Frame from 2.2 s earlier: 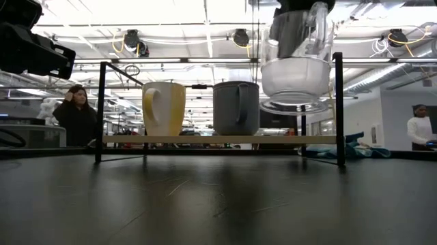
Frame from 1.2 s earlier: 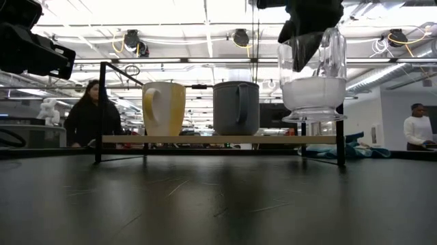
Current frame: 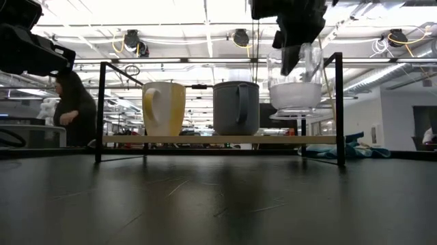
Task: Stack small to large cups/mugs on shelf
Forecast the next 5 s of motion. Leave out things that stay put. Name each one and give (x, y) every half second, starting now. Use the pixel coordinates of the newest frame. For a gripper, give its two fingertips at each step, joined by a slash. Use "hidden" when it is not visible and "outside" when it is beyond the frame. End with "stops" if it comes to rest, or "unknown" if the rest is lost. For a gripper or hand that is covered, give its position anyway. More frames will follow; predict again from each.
clear glass footed mug: (295, 82) (290, 95) (288, 97) (288, 98) (300, 88) (298, 95) (295, 102) (293, 107) stops
right gripper: (282, 74)/(286, 75) (282, 85)/(286, 86) (280, 86)/(284, 87) (282, 86)/(286, 87) (297, 79)/(301, 80) (293, 85)/(297, 86) (288, 92)/(292, 92) (285, 97)/(289, 97) (285, 100)/(289, 100) (284, 103)/(289, 104) (283, 103)/(289, 104)

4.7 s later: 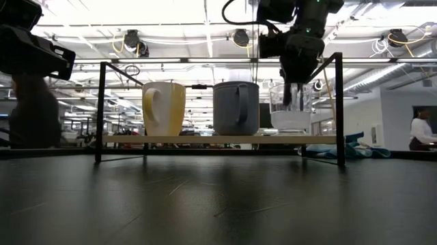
right gripper: (284, 104)/(289, 105) (283, 103)/(289, 103) (281, 102)/(288, 102) (280, 101)/(288, 100) (279, 88)/(293, 82) (278, 61)/(305, 50) (278, 61)/(305, 50) (279, 57)/(302, 49) (289, 49)/(313, 44) (304, 39)/(327, 41) (330, 28)/(349, 44)

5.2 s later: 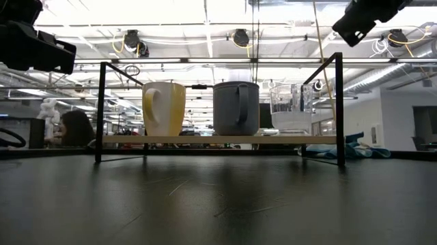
left gripper: (72, 71)/(76, 50) (71, 73)/(75, 52) (71, 73)/(75, 52) (78, 70)/(78, 53) (85, 66)/(80, 54) (91, 65)/(84, 55) (83, 72)/(86, 53) stops
right gripper: (333, 29)/(351, 46) (337, 48)/(354, 66) (344, 62)/(355, 83) (343, 63)/(352, 84) (342, 64)/(349, 85) (339, 63)/(345, 84) (349, 34)/(346, 63) (352, 35)/(352, 53) stops

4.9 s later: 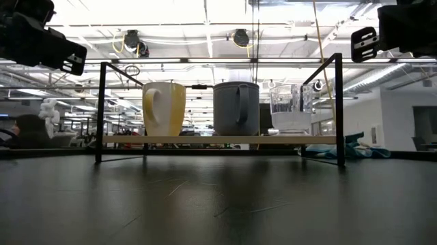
left gripper: (81, 72)/(86, 52) (81, 73)/(86, 52) (81, 73)/(86, 52) (81, 73)/(86, 52) (81, 73)/(86, 52) (81, 73)/(86, 52) (81, 73)/(86, 52) (81, 73)/(86, 52) (81, 73)/(86, 52) (82, 71)/(86, 50) (88, 66)/(86, 50)
right gripper: (352, 37)/(353, 56) (352, 37)/(353, 56) (352, 37)/(353, 56) (352, 37)/(353, 56) (352, 37)/(353, 56) (352, 37)/(353, 56) (352, 37)/(353, 56) (352, 37)/(353, 56) (352, 37)/(353, 56) (352, 34)/(351, 58) (346, 29)/(346, 59)

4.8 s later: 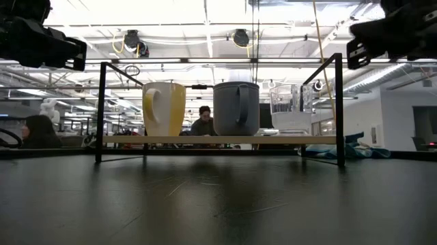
left gripper: (83, 68)/(86, 48) (96, 62)/(85, 54) (95, 63)/(84, 60) (94, 63)/(83, 66) (94, 64)/(82, 71) stops
right gripper: (350, 30)/(348, 60) (341, 28)/(343, 58) (345, 26)/(345, 56) (348, 23)/(346, 55) (352, 21)/(348, 54) stops

